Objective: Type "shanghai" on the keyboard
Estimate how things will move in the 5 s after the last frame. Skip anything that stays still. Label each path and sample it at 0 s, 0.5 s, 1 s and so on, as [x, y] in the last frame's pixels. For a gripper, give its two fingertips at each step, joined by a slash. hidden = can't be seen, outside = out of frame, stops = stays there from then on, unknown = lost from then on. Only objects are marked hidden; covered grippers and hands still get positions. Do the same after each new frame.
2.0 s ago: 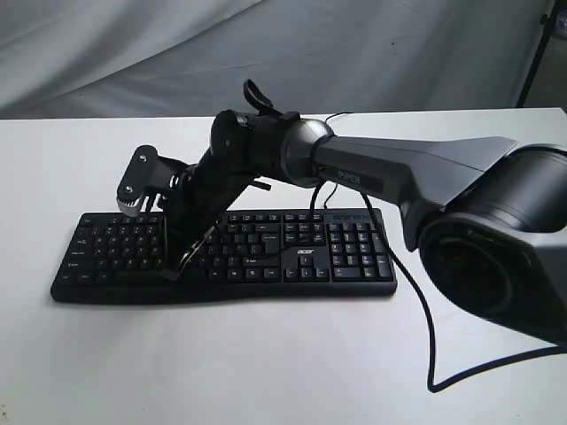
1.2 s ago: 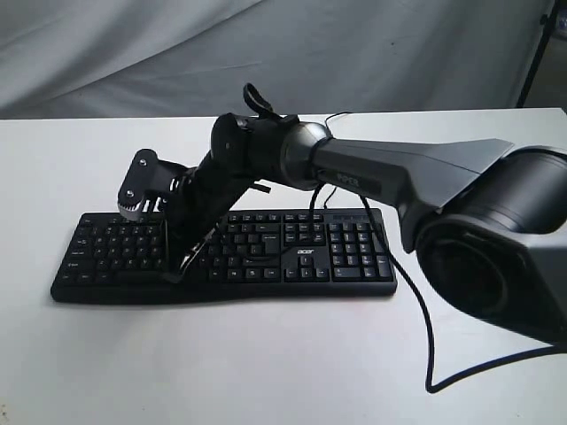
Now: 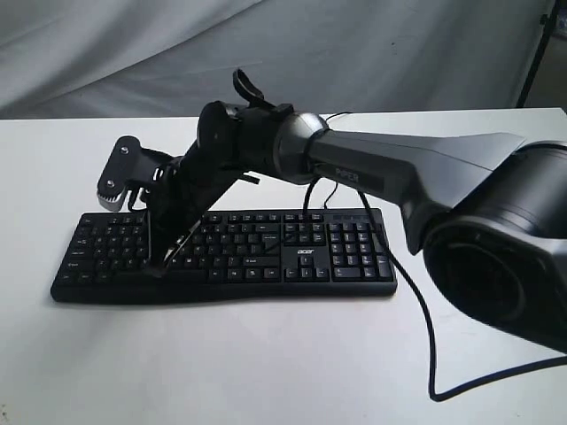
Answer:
black robot gripper: [152, 274]/[155, 274] [127, 277]/[130, 277] [102, 280]/[106, 280] [71, 280]/[74, 280] [55, 282]/[58, 282] [60, 286]/[63, 286] [70, 289]/[73, 289] [76, 291]/[79, 291] [77, 291]/[80, 291] [76, 283]/[78, 283] [74, 262]/[77, 262]

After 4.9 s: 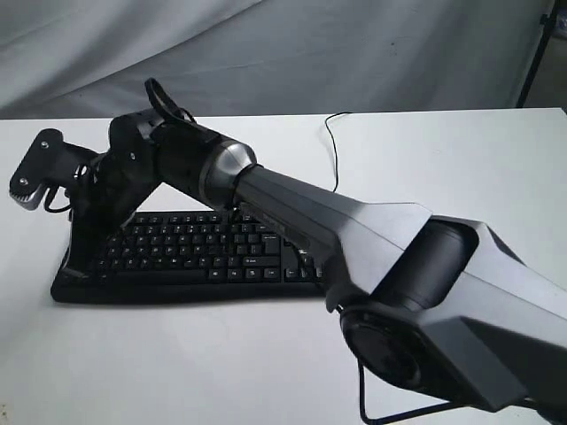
black robot gripper: [73, 274]/[75, 274] [78, 228]/[81, 228] [175, 241]/[178, 241] [206, 250]/[209, 250] [205, 252]/[208, 252] [205, 253]/[208, 253] [205, 256]/[209, 256] [206, 261]/[209, 261] stops

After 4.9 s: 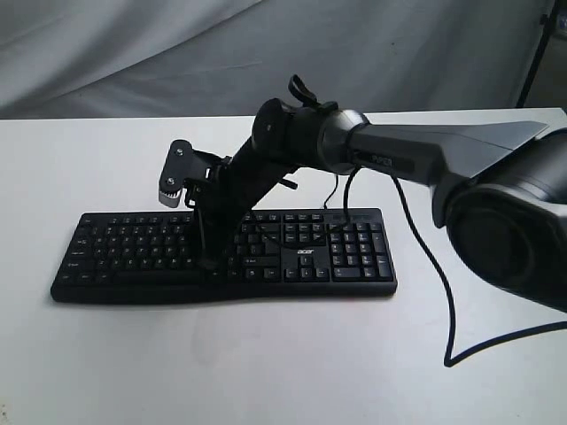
black robot gripper: [206, 267]/[210, 267] [202, 250]/[206, 250] [192, 206]/[195, 206] [179, 152]/[182, 152] outside outside outside outside outside outside outside

